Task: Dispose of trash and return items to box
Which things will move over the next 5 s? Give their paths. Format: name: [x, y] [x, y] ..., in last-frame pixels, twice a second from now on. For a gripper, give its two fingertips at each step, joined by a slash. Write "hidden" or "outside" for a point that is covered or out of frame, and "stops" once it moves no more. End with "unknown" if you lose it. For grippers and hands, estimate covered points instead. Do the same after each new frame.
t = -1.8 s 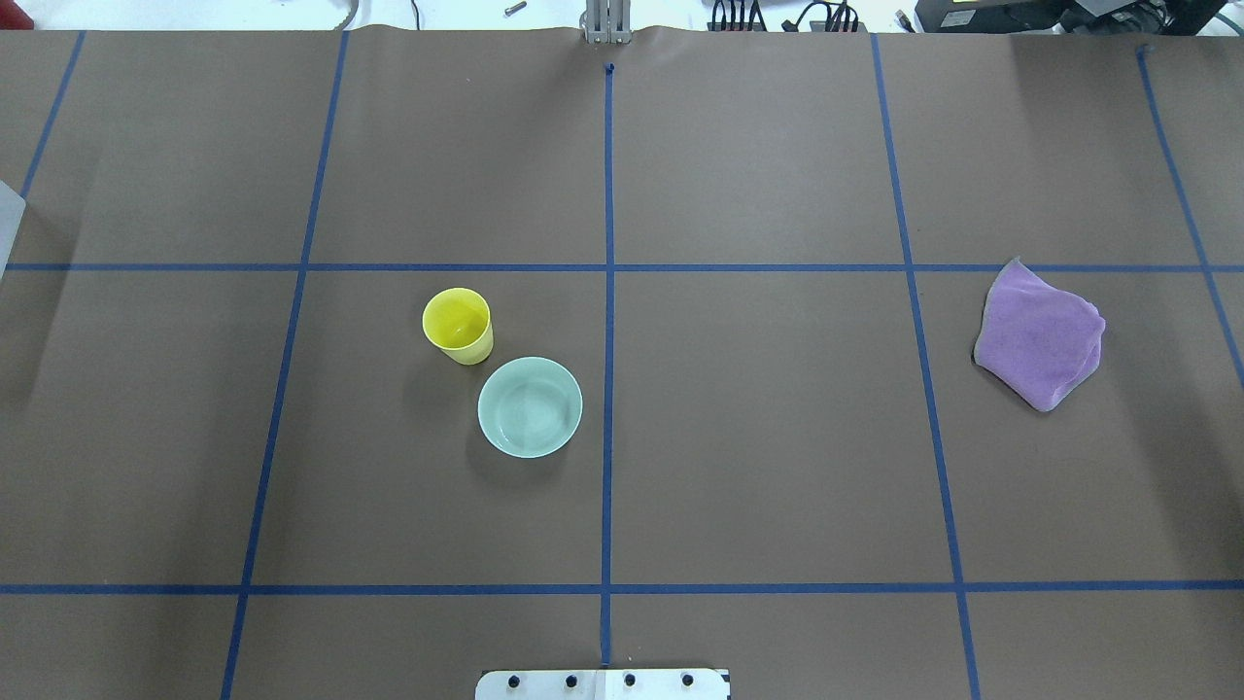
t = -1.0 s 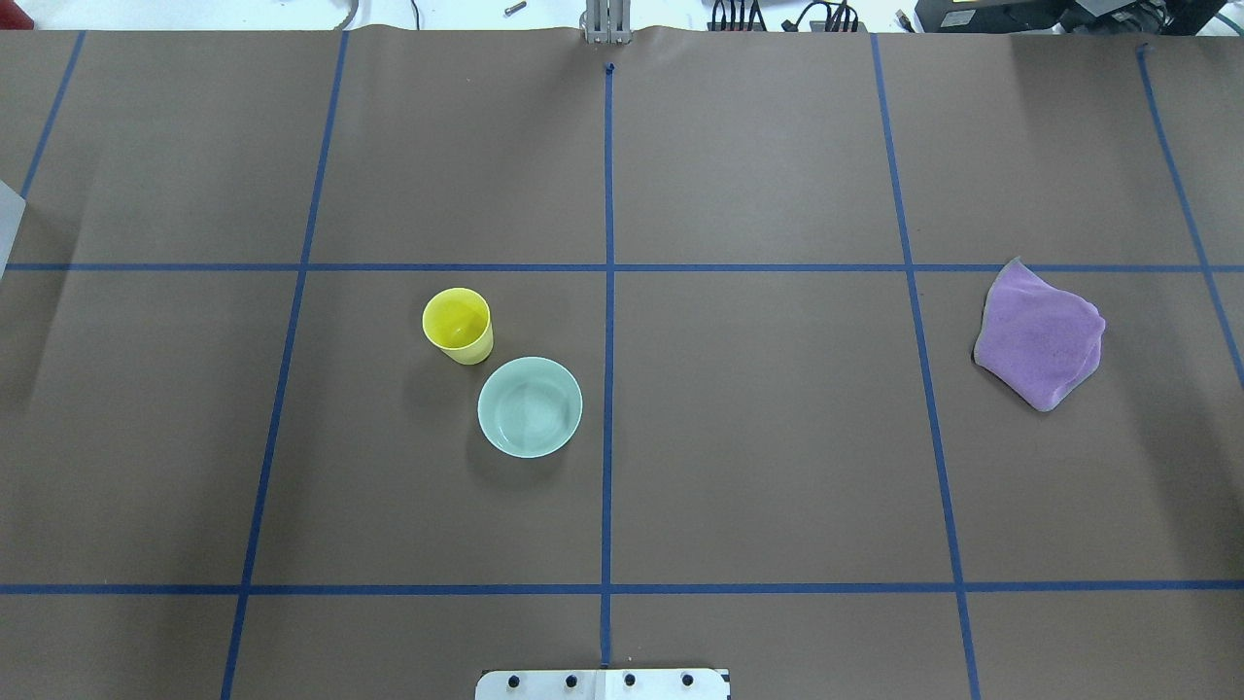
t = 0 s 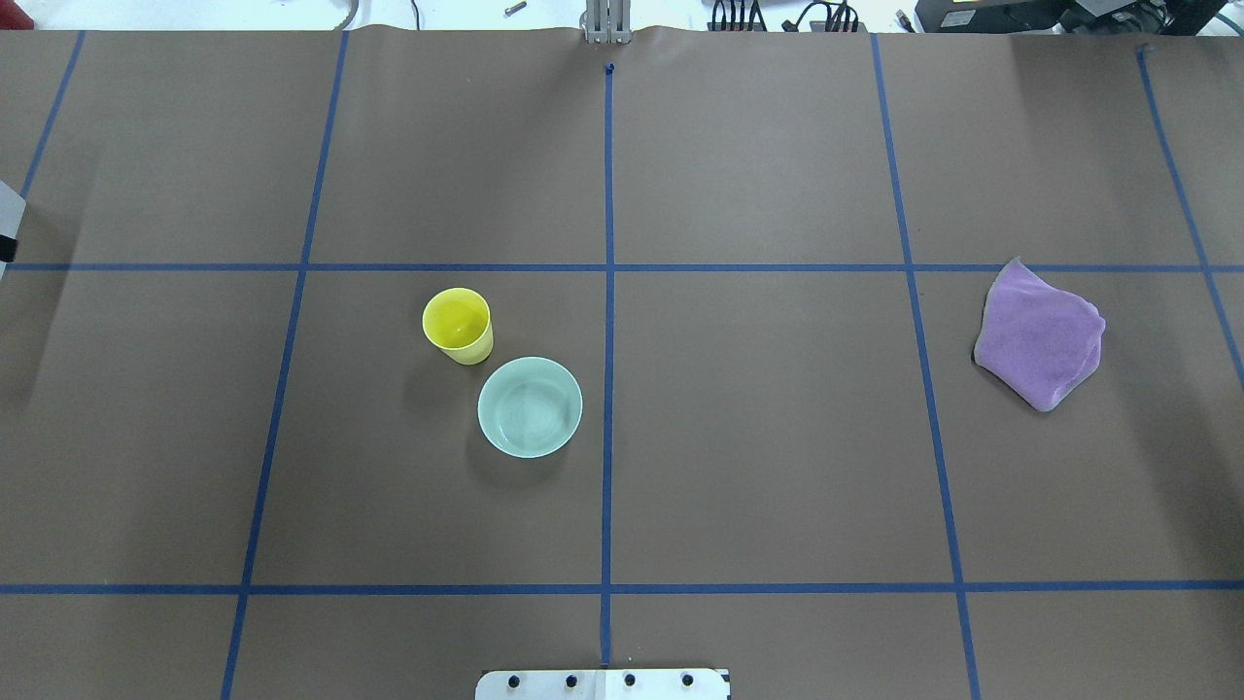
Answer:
yellow cup: [457, 325] [457, 325] [457, 325] [457, 325] [457, 325] [457, 328] [436, 317] [336, 281] [48, 244] hidden hidden
left gripper: [16, 243]/[12, 259] [191, 269]/[185, 286] [317, 278]/[310, 298] [391, 289]/[379, 309] [458, 300]/[442, 320] [451, 313]/[432, 334] [423, 308]/[406, 327] [315, 272]/[306, 285] outside outside outside

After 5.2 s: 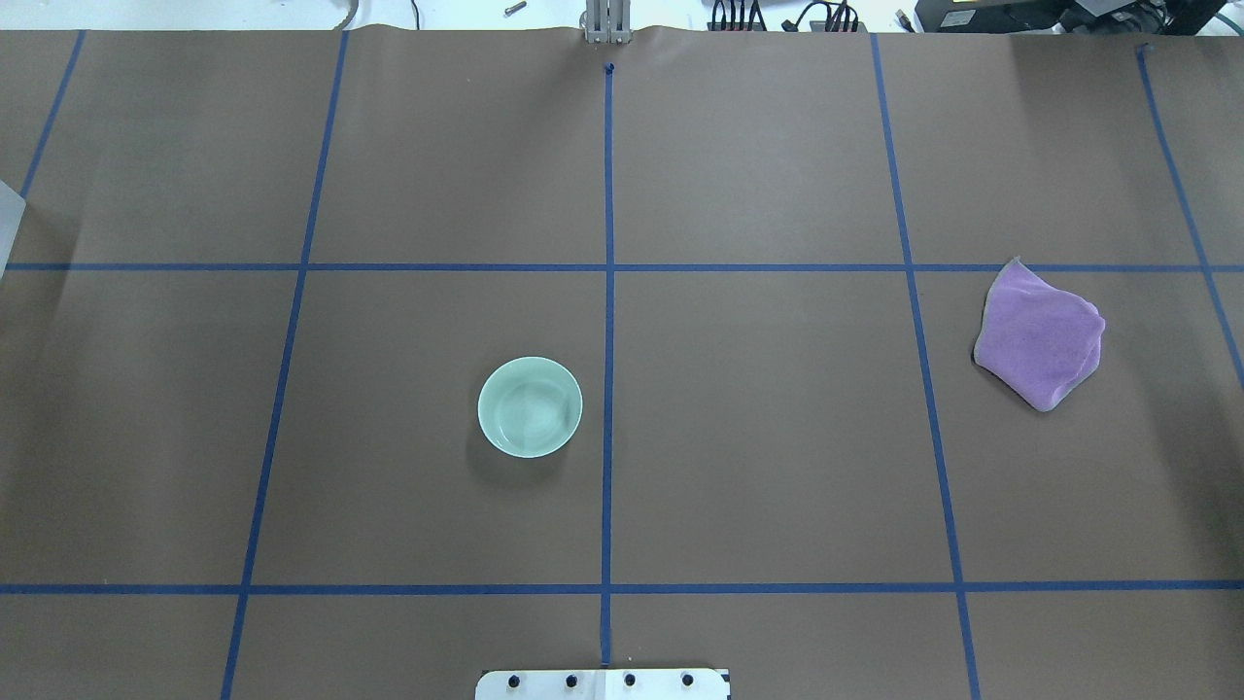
pale green bowl: [529, 406] [529, 406] [529, 406] [529, 406] [529, 406] [529, 406] [529, 406] [529, 406] [529, 406] [529, 406] [503, 395]
left gripper: outside outside outside outside outside [87, 169]/[82, 185] [362, 313]/[354, 332] [495, 384]/[480, 403] [525, 390]/[509, 410] [515, 399]/[497, 420] [470, 397]/[457, 410]

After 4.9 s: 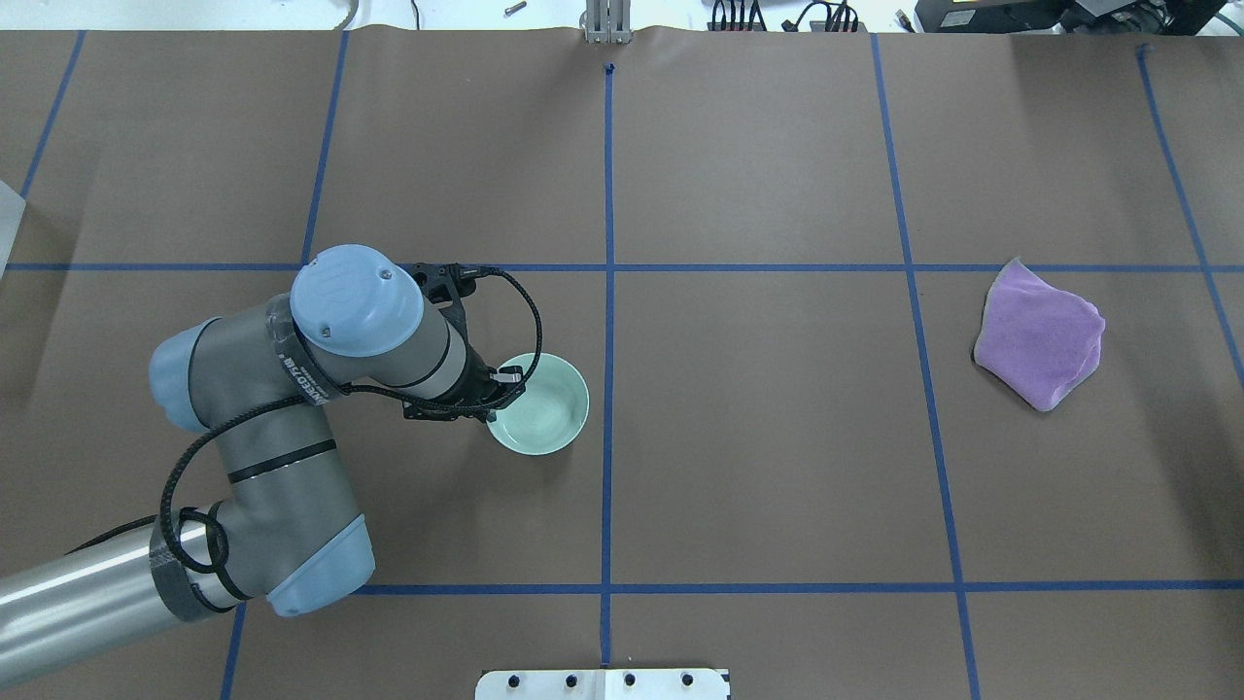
pale green bowl: [537, 402] [348, 363] hidden hidden hidden hidden hidden hidden hidden hidden hidden
left gripper: [505, 404]/[492, 418] [303, 359]/[296, 373] outside outside outside outside outside outside outside outside outside

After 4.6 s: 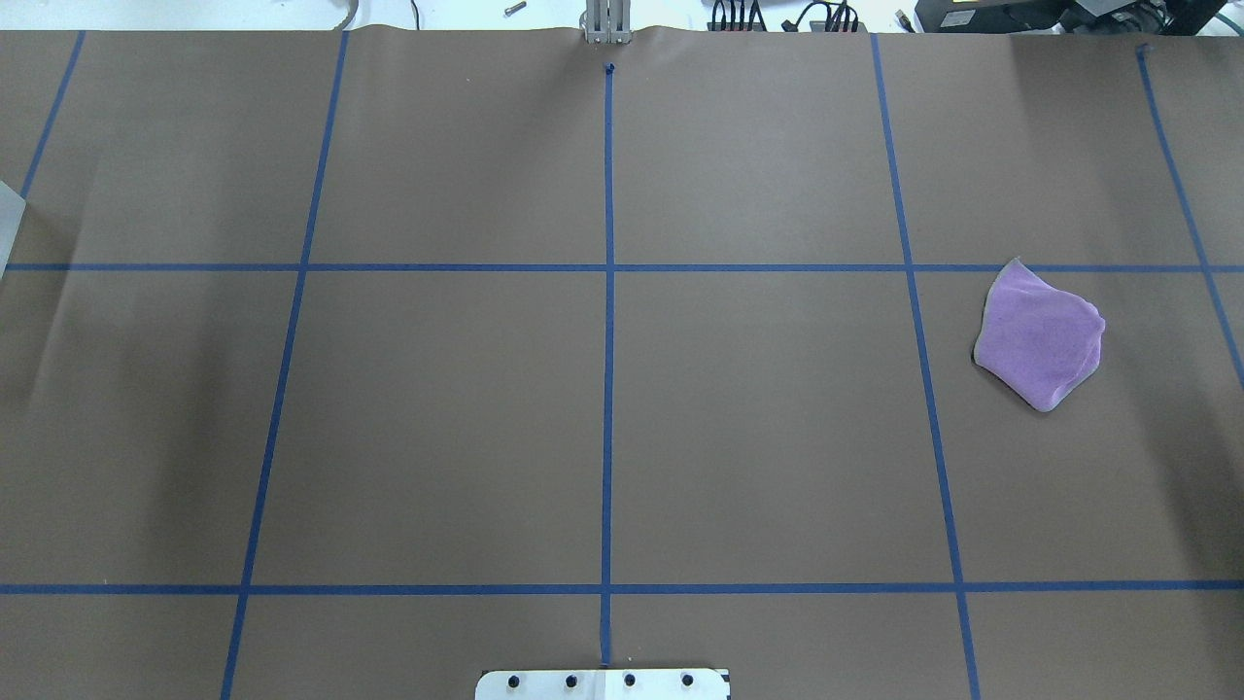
purple cloth: [1038, 336] [1038, 336] [1038, 336] [1038, 336] [1041, 336] [1129, 315] hidden hidden hidden hidden hidden
right gripper: outside outside [1087, 311]/[1093, 325] [1056, 322]/[1062, 336] [1069, 318]/[1075, 330] [1166, 290]/[1172, 301] outside outside outside outside outside

